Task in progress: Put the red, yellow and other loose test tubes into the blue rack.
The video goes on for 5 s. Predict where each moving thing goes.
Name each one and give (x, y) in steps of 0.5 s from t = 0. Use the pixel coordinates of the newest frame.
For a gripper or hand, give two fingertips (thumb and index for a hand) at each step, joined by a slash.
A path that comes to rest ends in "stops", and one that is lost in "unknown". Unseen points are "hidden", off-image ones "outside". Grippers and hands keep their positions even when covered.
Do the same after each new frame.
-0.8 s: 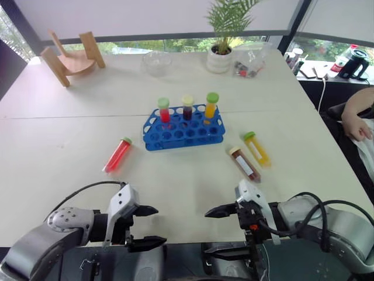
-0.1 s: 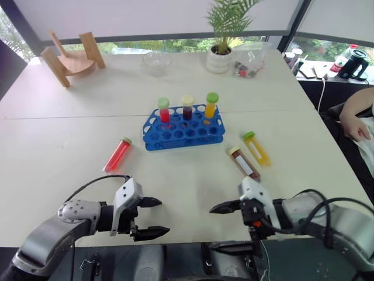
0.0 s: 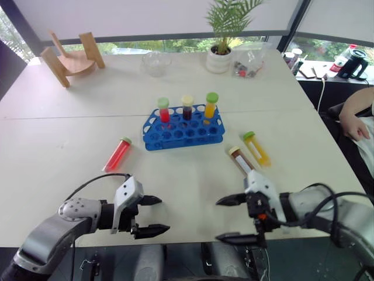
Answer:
yellow test tube with green cap: (257, 149) (257, 149) (264, 147) (229, 106) (216, 105) (212, 112) (210, 117) (210, 122) (210, 122) (206, 122) hidden
brown test tube with cream cap: (245, 164) (245, 164) (246, 164) (242, 162) (242, 161) (242, 162) (242, 162) (242, 162) (241, 161) (211, 149) (193, 126)
red test tube with green cap: (117, 155) (115, 156) (114, 156) (113, 156) stops
left gripper: (162, 201)/(171, 227) (166, 155)/(170, 186) (168, 151)/(172, 182) (147, 148)/(157, 173) (142, 142)/(151, 166) (143, 140)/(152, 163) (147, 142)/(156, 166) (162, 148)/(167, 176) (179, 151)/(181, 183) (149, 139)/(155, 167) (135, 133)/(144, 157)
right gripper: (215, 203)/(214, 238) (259, 140)/(247, 159) (263, 135)/(254, 146) (228, 96)/(219, 105) (220, 96)/(208, 100) (218, 102)/(205, 106) (228, 109)/(212, 120) (243, 130)/(227, 147) (240, 153)/(230, 166) (212, 140)/(203, 149) (195, 118)/(184, 124)
human hand: (369, 136)/(362, 139) outside outside (362, 130)/(356, 134) (365, 131)/(360, 135) (366, 131)/(360, 135) (364, 130)/(358, 134) (364, 129)/(358, 133) (363, 129)/(358, 133) (359, 126)/(354, 131) (361, 128)/(355, 132)

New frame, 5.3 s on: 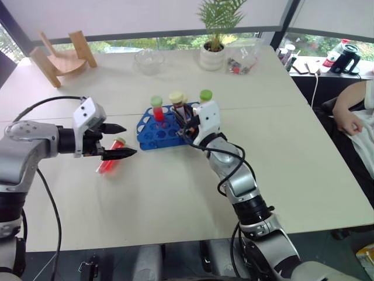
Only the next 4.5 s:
yellow test tube with green cap: hidden (210, 122) (210, 122) (210, 122) (211, 122) (214, 122) (218, 123) (216, 123) stops
brown test tube with cream cap: (182, 112) (182, 115) (185, 126) (184, 126) (185, 126) (189, 125) stops
red test tube with green cap: (111, 156) (111, 156) (111, 156) (111, 156) (111, 155) (125, 140) (162, 110) (168, 114) (167, 119) (165, 126)
left gripper: (127, 129)/(137, 151) (129, 129)/(139, 150) (127, 128)/(138, 149) (103, 134)/(118, 145) (111, 145)/(120, 151) (126, 134)/(134, 138) (159, 102)/(169, 106) (164, 105)/(176, 111) (162, 113)/(175, 118) (155, 115)/(170, 127)
right gripper: (185, 105)/(172, 109) (185, 107)/(172, 112) (188, 105)/(162, 121) (183, 145)/(177, 180) (180, 154)/(177, 191) (192, 151)/(186, 185) (216, 138)/(207, 163) (219, 130)/(208, 156) (218, 129)/(206, 153) (217, 129)/(205, 154)
human hand: (362, 129)/(356, 133) (362, 129)/(356, 133) (363, 129)/(357, 133) (362, 128)/(356, 133) (364, 130)/(358, 134) (369, 133)/(362, 137) (372, 137)/(366, 140) (370, 135)/(364, 139) (368, 135)/(362, 139) (367, 136)/(361, 139)

